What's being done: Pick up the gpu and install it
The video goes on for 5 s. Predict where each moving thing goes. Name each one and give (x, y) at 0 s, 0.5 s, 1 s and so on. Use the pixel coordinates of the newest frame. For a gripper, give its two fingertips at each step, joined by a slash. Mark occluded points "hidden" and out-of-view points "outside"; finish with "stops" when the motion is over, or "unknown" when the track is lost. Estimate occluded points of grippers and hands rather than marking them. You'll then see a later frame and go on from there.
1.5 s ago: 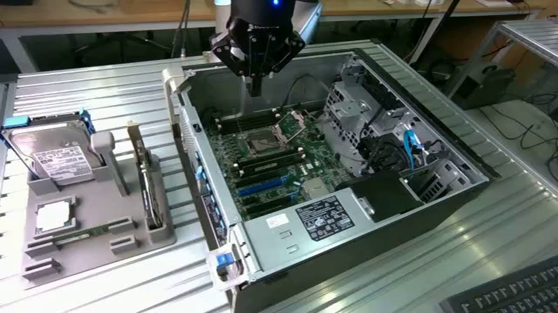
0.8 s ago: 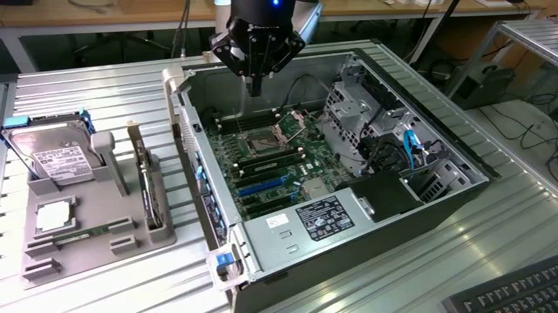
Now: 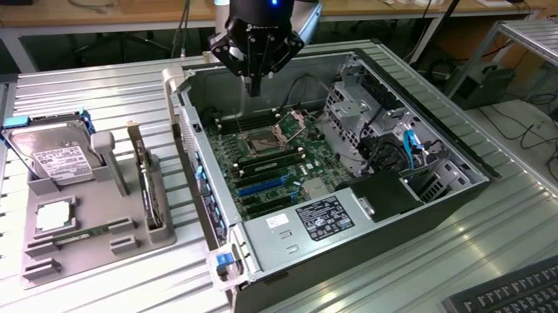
gripper: (254, 93)/(254, 93) (247, 99)/(247, 99) (238, 105)/(238, 105) (227, 110)/(226, 110) (209, 115)/(209, 115) (190, 122)/(189, 122) (173, 129)/(172, 129) (155, 136)/(155, 136) (138, 144)/(137, 144) stops

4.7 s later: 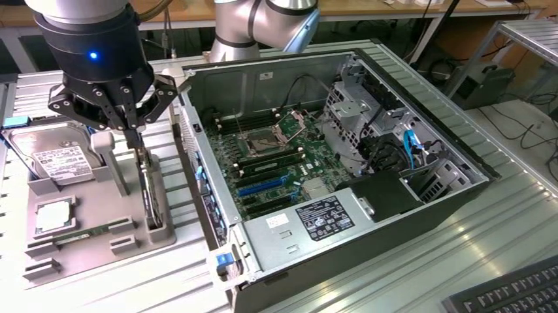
gripper: (137, 144)/(136, 144) (137, 144)/(136, 144) (137, 144)/(136, 144) (142, 144)/(131, 145) (145, 147)/(124, 150) (146, 154)/(125, 158) (148, 160)/(128, 164) (149, 165)/(130, 168) (151, 169)/(132, 173) (152, 173)/(133, 177) (153, 174)/(134, 178)

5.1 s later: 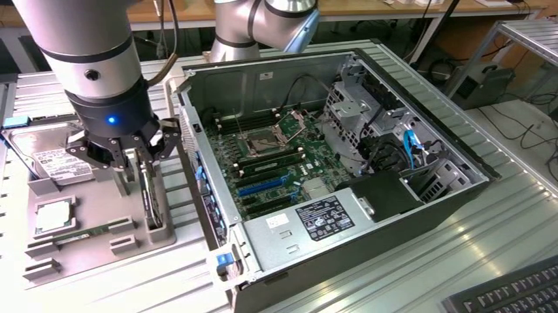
gripper: (153, 174)/(134, 178) (153, 175)/(135, 179) (154, 177)/(136, 181) (155, 180)/(137, 183) (155, 182)/(137, 185) (155, 183)/(137, 187) (154, 184)/(137, 188) (155, 186)/(138, 190) stops

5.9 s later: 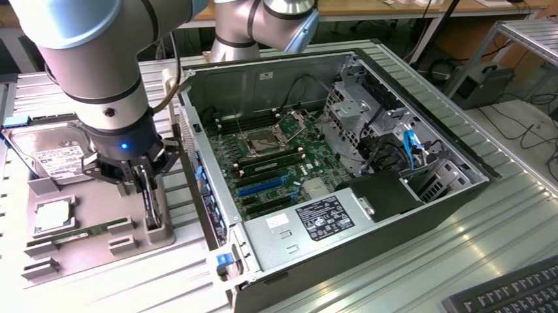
graphics card: (146, 182) (146, 182) (147, 182) (147, 182) (146, 178) (145, 172) (143, 166) (142, 160) (142, 153) (152, 142) (161, 130)
gripper: (153, 187)/(143, 190) (154, 187)/(144, 190) (154, 187)/(144, 190) (154, 186)/(144, 189) (153, 183)/(142, 186) (151, 178)/(140, 181) (149, 170)/(138, 173) (147, 162)/(135, 164) (146, 150)/(134, 153) (147, 138)/(134, 141) (153, 125)/(139, 128)

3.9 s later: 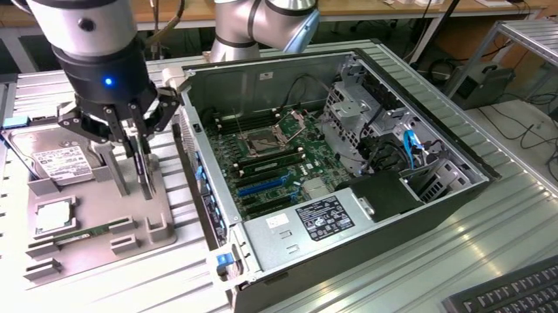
graphics card: (140, 156) (150, 144) (159, 132) (169, 121) (181, 108) (200, 99) (221, 96) (238, 96) (255, 96) (269, 96) (281, 97)
gripper: (146, 153)/(134, 155) (147, 141)/(134, 143) (151, 128)/(137, 131) (166, 111)/(152, 113) (185, 96)/(171, 98) (204, 88)/(190, 90) (225, 85)/(211, 87) (241, 84)/(229, 86) (256, 86)/(245, 88) (272, 89)/(261, 90) (286, 91)/(275, 93)

